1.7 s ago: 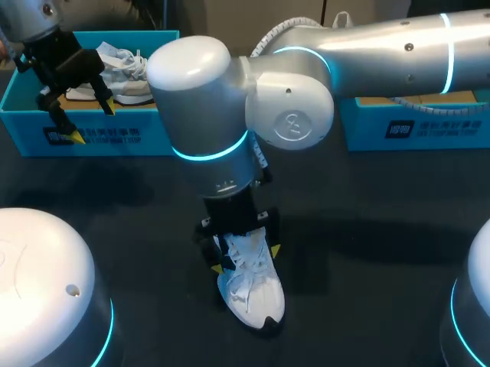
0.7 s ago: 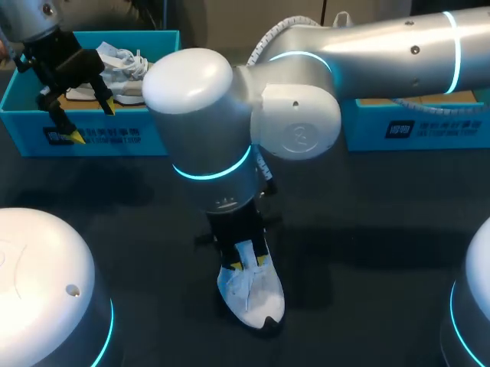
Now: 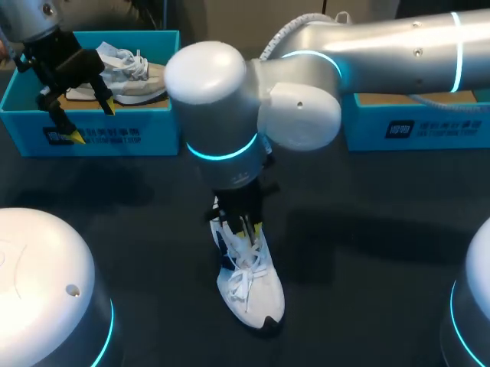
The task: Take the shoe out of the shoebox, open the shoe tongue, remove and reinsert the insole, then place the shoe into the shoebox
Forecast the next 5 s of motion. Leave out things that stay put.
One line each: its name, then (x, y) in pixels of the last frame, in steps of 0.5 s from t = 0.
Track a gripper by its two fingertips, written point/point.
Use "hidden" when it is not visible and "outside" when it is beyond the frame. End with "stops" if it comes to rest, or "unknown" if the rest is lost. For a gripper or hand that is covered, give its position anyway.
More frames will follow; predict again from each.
robot's right gripper: (244, 235)/(252, 231) (240, 234)/(249, 230) (235, 238)/(244, 234) (229, 227)/(238, 222) (233, 208)/(241, 197) (237, 197)/(240, 160) (245, 192)/(234, 158) (236, 194)/(228, 160) (233, 203)/(223, 171) (235, 207)/(226, 176) (232, 210)/(223, 180)

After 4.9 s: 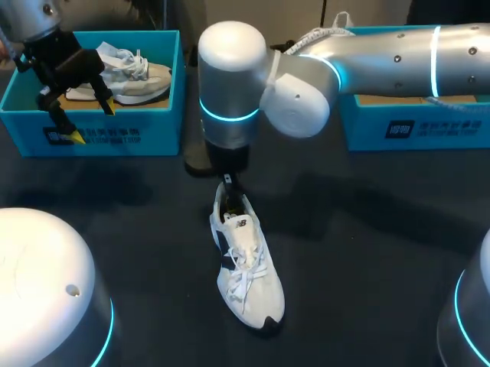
white sneaker: (247, 260) (247, 260) (245, 253) (259, 233) (279, 209) (313, 166) (366, 103) (395, 71) (425, 43) (447, 32) (441, 31)
robot's right gripper: (232, 210)/(224, 179) (229, 208)/(223, 184) (226, 199)/(225, 193) (242, 180)/(241, 174) (258, 158)/(257, 152) (292, 108)/(291, 102) (343, 51)/(341, 45) (354, 36)/(353, 30) outside outside outside

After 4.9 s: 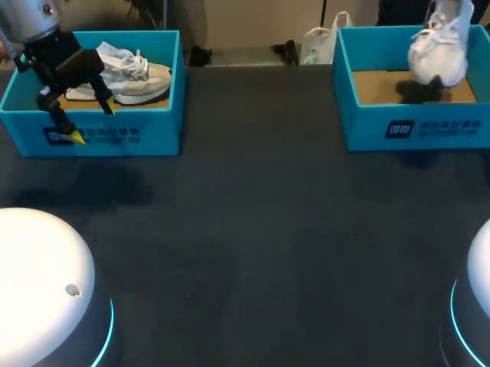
white sneaker: (443, 32) (437, 29) (431, 25) (427, 23) (433, 25) (428, 41) (429, 52) (430, 64) (429, 74) (427, 83) (426, 87)
robot's right gripper: outside outside outside outside outside outside outside outside (488, 71)/outside (487, 85)/outside (483, 88)/(488, 87)

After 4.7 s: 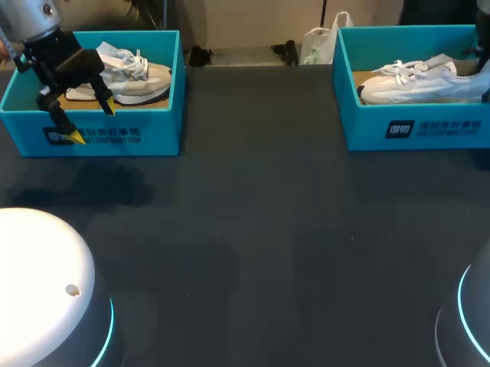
white sneaker: (426, 84) (426, 89) (426, 96) (425, 102) stops
robot's left gripper: (109, 116)/(83, 142) (109, 116)/(83, 142) (109, 116)/(83, 142) (109, 116)/(83, 142) (109, 116)/(83, 142) (109, 116)/(83, 142) (109, 116)/(83, 142) (109, 116)/(83, 142) (109, 116)/(83, 142) (92, 91)/(61, 115) (72, 65)/(33, 81)
robot's right gripper: (487, 85)/outside (482, 92)/(488, 91) (483, 105)/(488, 105) (478, 113)/(485, 113) (476, 116)/(482, 116) (467, 111)/(488, 111) (459, 97)/outside (459, 80)/outside (454, 79)/outside stops

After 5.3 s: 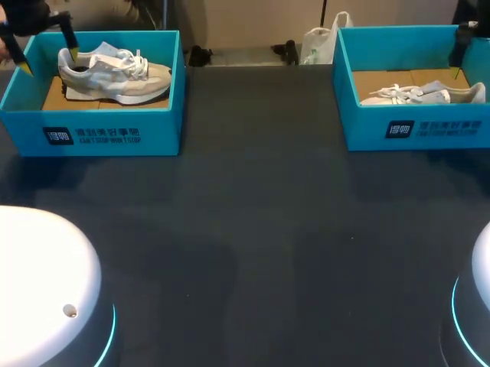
beige and white sneaker: (113, 77) (113, 77) (113, 77) (113, 77) (113, 77) (113, 77) (113, 77) (113, 77) (113, 77) (115, 74) (106, 63)
robot's left gripper: (72, 61)/(33, 72) (63, 54)/(25, 57) (67, 46)/(31, 48) (66, 41)/(32, 43) (68, 43)/(35, 44) (74, 54)/(45, 53) (75, 68)/(46, 67) (80, 74)/(52, 74) (79, 77)/(56, 77) (69, 78)/(63, 78) (60, 68)/(53, 68)

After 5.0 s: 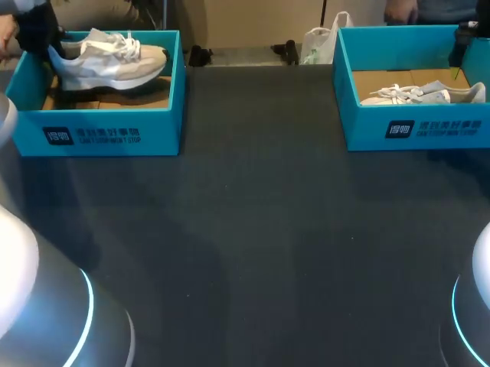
beige and white sneaker: (106, 63) (96, 44) (91, 23) (89, 18) (95, 25) (117, 42) (141, 56) (162, 96) (211, 161) (220, 171) (250, 213)
robot's left gripper: (60, 68)/(53, 68) (44, 49)/(37, 49) (41, 27)/(34, 28) (32, 27)/(25, 27) (35, 34)/(26, 34) (57, 56)/(48, 57) (76, 67)/(67, 67) (96, 106)/(87, 106) (136, 160)/(127, 159) (145, 167)/(136, 166) (176, 203)/(168, 201)

